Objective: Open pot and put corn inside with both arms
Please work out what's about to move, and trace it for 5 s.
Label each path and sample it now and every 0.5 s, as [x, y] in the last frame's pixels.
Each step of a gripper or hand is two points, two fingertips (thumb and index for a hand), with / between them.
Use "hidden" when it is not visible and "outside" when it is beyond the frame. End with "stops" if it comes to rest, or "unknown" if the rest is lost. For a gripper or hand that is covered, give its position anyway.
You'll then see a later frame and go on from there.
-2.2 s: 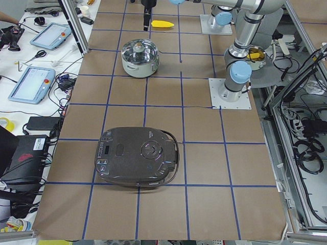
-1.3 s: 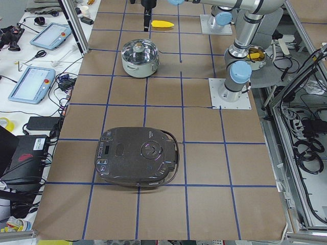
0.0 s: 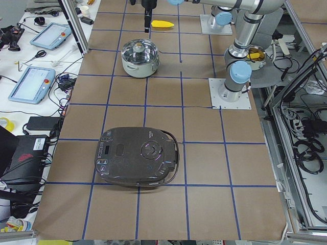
glass pot lid: [139, 51] [139, 51] [140, 51] [140, 51] [140, 51] [140, 51] [138, 54] [137, 56] [136, 71] [136, 92] [136, 99]
yellow corn cob: [162, 24] [162, 24] [162, 24] hidden hidden hidden hidden hidden hidden [160, 22] [154, 17]
left gripper: [147, 33]/[147, 29] [142, 38]/[142, 34] [137, 44]/[137, 39] [137, 46]/[138, 42] [138, 49]/[138, 45] [138, 51]/[138, 48] [136, 52]/[137, 49] [135, 54]/[135, 51] [133, 69]/[134, 66] [133, 91]/[133, 88] [133, 97]/[134, 94]
right gripper: outside outside outside outside outside [158, 22]/[158, 18] [158, 24]/[158, 20] [159, 26]/[159, 22] [160, 27]/[160, 23] [157, 25]/[158, 21] [151, 19]/[151, 16]
human hand: outside outside [14, 27]/[18, 26] [13, 27]/[18, 27] [13, 28]/[17, 28] [12, 29]/[17, 28] [11, 30]/[16, 29] stops

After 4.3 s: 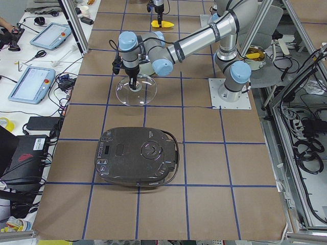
glass pot lid: [136, 90] [136, 96] [136, 103] [137, 105] stops
yellow corn cob: [162, 24] [156, 19] [150, 13] [144, 21] [140, 33] hidden hidden hidden [141, 59] stops
left gripper: [133, 89]/[133, 85] [133, 95]/[134, 91] [133, 101]/[134, 98] [134, 104]/[134, 100] [134, 106]/[135, 101] [135, 103]/[136, 97] [138, 94]/[138, 89] [146, 75]/[146, 70] [150, 60]/[151, 55] [152, 50]/[152, 45] [153, 39]/[154, 35]
right gripper: [160, 27]/[160, 23] [153, 21]/[154, 18] [147, 16]/[147, 12] [141, 24]/[142, 20] [136, 36]/[137, 32] [135, 43]/[136, 39] [138, 44]/[138, 40] [136, 36]/[137, 32] [135, 32]/[136, 28] outside outside

